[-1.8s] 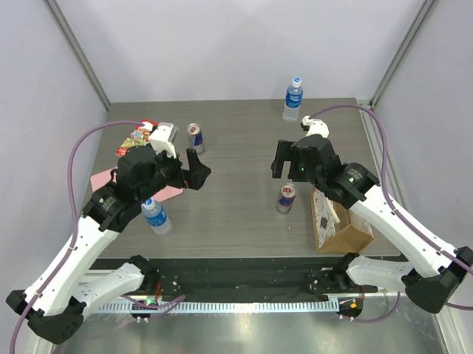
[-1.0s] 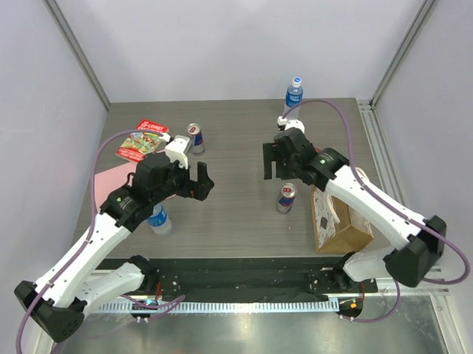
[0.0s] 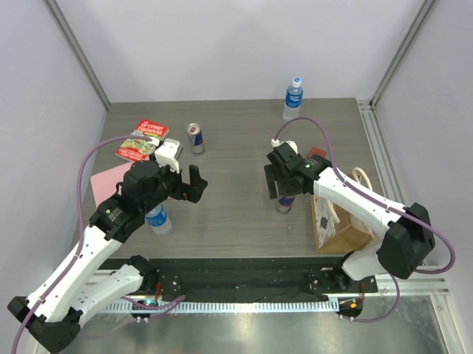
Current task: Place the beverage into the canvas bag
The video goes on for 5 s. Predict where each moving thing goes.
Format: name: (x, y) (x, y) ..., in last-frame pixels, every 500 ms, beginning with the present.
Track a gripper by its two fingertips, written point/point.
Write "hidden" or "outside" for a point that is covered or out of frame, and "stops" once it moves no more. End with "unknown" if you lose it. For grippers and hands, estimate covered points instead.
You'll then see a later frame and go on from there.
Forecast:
Red Bull can: (286, 198) (284, 177) (288, 148) (325, 154) (350, 164) (345, 174) (344, 181) (342, 182) stops
canvas bag with rope handles: (341, 214) (341, 214) (341, 214) (341, 214) (341, 214) (341, 211) (341, 209) (341, 208) (341, 207) (341, 203) (341, 201)
robot's right gripper: (275, 194)/(297, 190) (279, 193)/(294, 190) (284, 144)/(303, 143) (352, 141)/(373, 144) (342, 162)/(362, 164) (334, 170)/(352, 173) (340, 176)/(357, 180) (336, 179)/(353, 184) (336, 181)/(352, 186) (337, 177)/(352, 183) (335, 174)/(353, 182)

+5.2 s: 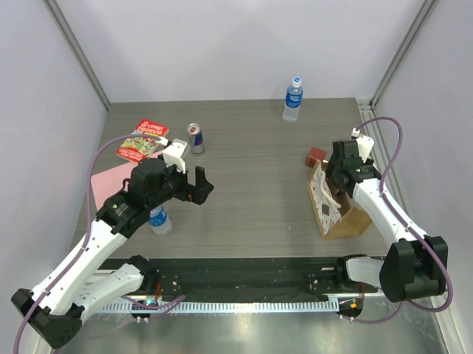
blue-label water bottle: (157, 216) (157, 216) (157, 216) (157, 216) (176, 213) (206, 207) (226, 203) (226, 203) (226, 203) (234, 199) (284, 156)
robot's left gripper: (188, 176)/(213, 185) (188, 176)/(213, 185) (135, 181)/(166, 172) (137, 203)/(157, 194) (159, 201)/(165, 200) (204, 189)/(211, 189) (201, 183)/(228, 184) (165, 187)/(187, 176) stops
robot's right gripper: (335, 173)/(354, 181) (333, 152)/(353, 160) (306, 146)/(326, 150) (303, 154)/(323, 156) (301, 156)/(321, 159) (299, 165)/(319, 167) (280, 175)/(301, 173) (223, 184)/(247, 173) (214, 201)/(236, 188) (222, 199)/(236, 191) (269, 159)/(286, 155)

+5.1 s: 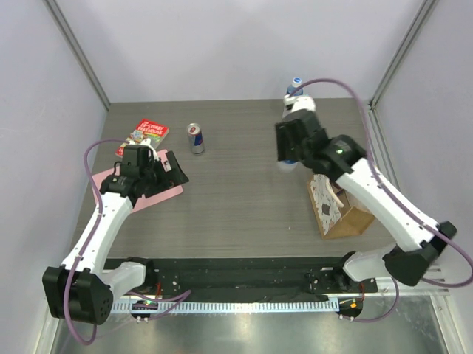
blue-label water bottle: (290, 151) (336, 139) (348, 158) (351, 177) (351, 190) (351, 195) (355, 195) (358, 196) stops
robot's right gripper: (280, 149)/(299, 146) (327, 132)/(348, 132) (340, 148)/(361, 149) (344, 166)/(364, 170) (343, 181)/(361, 186) (345, 186)/(362, 192) (350, 183)/(367, 190) (356, 177)/(379, 187) (360, 161)/(383, 172) (310, 118)/(332, 123) (282, 89)/(307, 92)

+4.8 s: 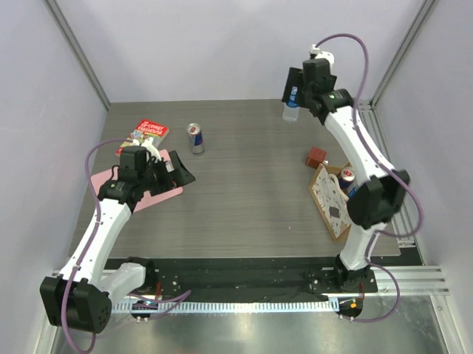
blue-label water bottle: (293, 100) (293, 101) (292, 103) (278, 125) (260, 162) (254, 185) (253, 185) (263, 180) hidden hidden hidden
robot's right gripper: (288, 96)/(314, 100) (283, 89)/(307, 92) (287, 91)/(304, 93) (273, 108)/(288, 107) (250, 155)/(265, 151) (245, 179)/(263, 172) (242, 181)/(262, 173) (252, 182)/(267, 177) (289, 130)/(309, 128) (350, 135)/(373, 139) (354, 150)/(375, 154)

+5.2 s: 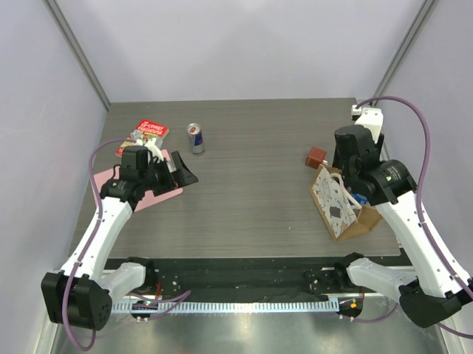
blue-label water bottle: hidden (340, 176) (337, 183) (335, 184) (334, 184) (335, 183) (335, 182) hidden (335, 182) stops
robot's left gripper: (176, 186)/(197, 179) (177, 187)/(197, 179) (177, 187)/(197, 179) (177, 187)/(197, 179) (177, 187)/(198, 179) (177, 187)/(198, 179) (178, 187)/(198, 179) (163, 183)/(186, 175) stops
robot's right gripper: (346, 154)/(365, 157) (333, 161)/(351, 163) (328, 173)/(345, 176) (327, 173)/(342, 177) (327, 173)/(342, 179) (328, 155)/(351, 164) (289, 133)/(312, 137) (215, 126)/(236, 122) (181, 124)/(201, 117) (181, 134)/(200, 126) (188, 139)/(200, 132)

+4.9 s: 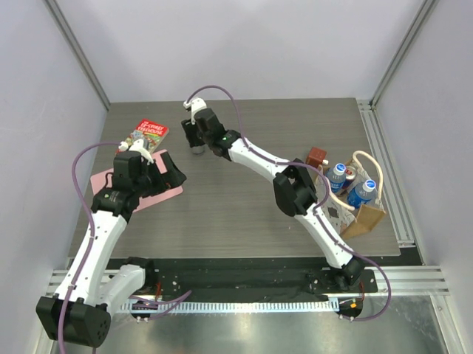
Red Bull can: (196, 139) (233, 167) (257, 189) (259, 197) (259, 197) (259, 198) (261, 195) (279, 170) (311, 158) (336, 149) hidden
robot's right gripper: (187, 138)/(199, 132) (221, 162)/(234, 155) (251, 188)/(265, 181) (251, 196)/(271, 187) (247, 193)/(266, 184) (253, 195)/(267, 189) (255, 192)/(269, 186) (272, 165)/(289, 160) (321, 148)/(341, 149) (341, 141)/(361, 143) (352, 153)/(373, 156)

